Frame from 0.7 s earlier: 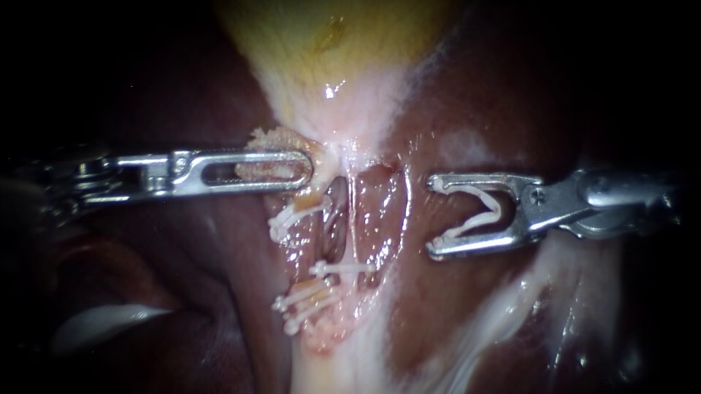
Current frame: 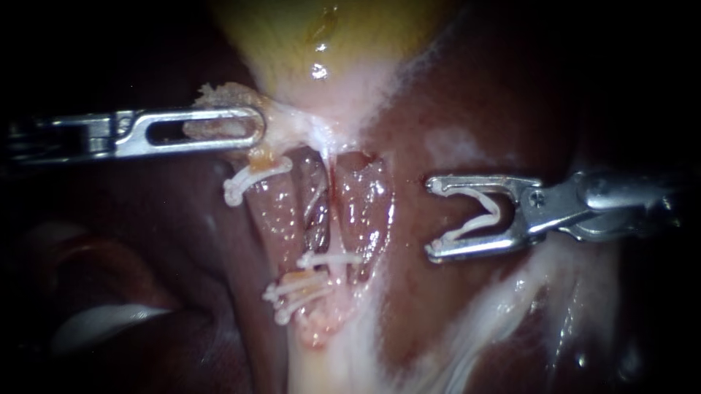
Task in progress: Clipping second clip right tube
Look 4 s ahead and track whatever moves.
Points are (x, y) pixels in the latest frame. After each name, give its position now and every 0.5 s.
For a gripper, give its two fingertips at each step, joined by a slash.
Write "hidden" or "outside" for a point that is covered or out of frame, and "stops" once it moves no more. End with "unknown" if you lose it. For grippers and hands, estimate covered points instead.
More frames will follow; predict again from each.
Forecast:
white surgical clip: (470, 214) (440, 220) (408, 225) (368, 230) (340, 238) (333, 244) (328, 261) (322, 270) (319, 268)
right gripper: (427, 185)/(427, 253) (403, 191)/(397, 254) (377, 198)/(365, 255) (339, 208)/(325, 256) (311, 219)/(300, 264) (304, 225)/(294, 272) (296, 243)/(286, 294) (287, 257)/(279, 298) (280, 263)/(277, 285)

